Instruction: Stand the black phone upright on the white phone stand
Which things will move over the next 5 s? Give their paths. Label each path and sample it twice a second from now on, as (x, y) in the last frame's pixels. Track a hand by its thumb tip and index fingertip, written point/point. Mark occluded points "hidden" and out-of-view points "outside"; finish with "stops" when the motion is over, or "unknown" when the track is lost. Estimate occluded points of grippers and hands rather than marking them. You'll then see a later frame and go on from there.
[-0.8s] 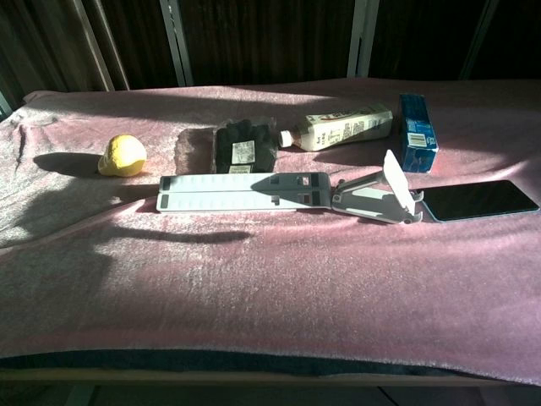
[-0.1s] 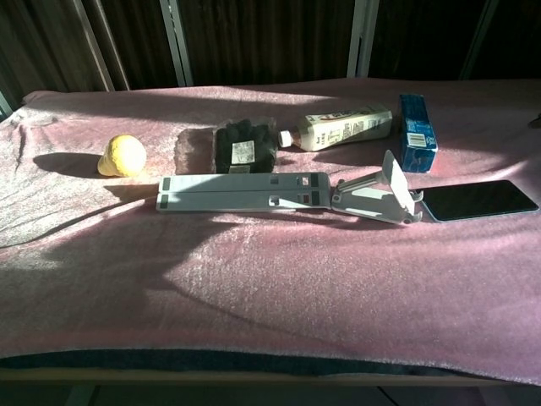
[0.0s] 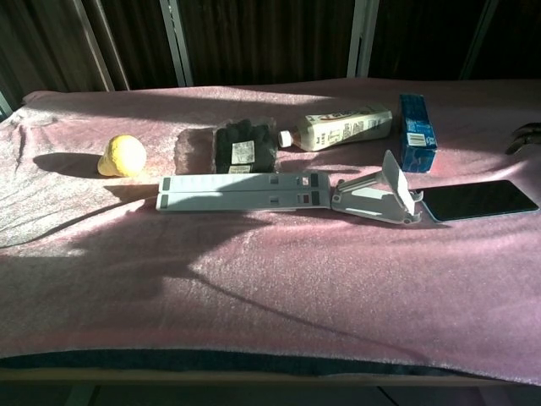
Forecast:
black phone: (478, 200) (478, 200) (478, 200) (475, 200) (472, 196) (487, 181) (465, 139) (435, 111) (414, 124) (405, 142) (402, 151)
five-fingered robot hand: (539, 194)/(507, 153) (490, 220)/(460, 179) (484, 222)/(446, 200) (481, 222)/(448, 188) (478, 220)/(447, 179) (485, 206)/(465, 162) (458, 163)/(454, 123) (425, 136)/(435, 98) (402, 149)/(418, 110) (392, 163)/(409, 127) (390, 169)/(406, 137)

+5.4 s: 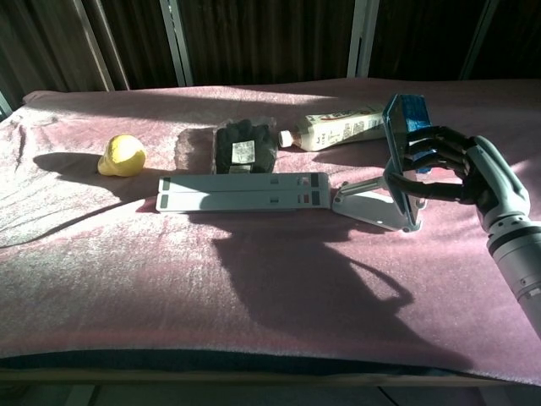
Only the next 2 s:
black phone: (401, 159) (400, 165) (398, 168) (395, 172) (395, 172)
five-fingered robot hand: (390, 177)/(405, 145) (390, 180)/(404, 149) (388, 185)/(403, 151) (385, 193)/(407, 142) (390, 183)/(418, 121)

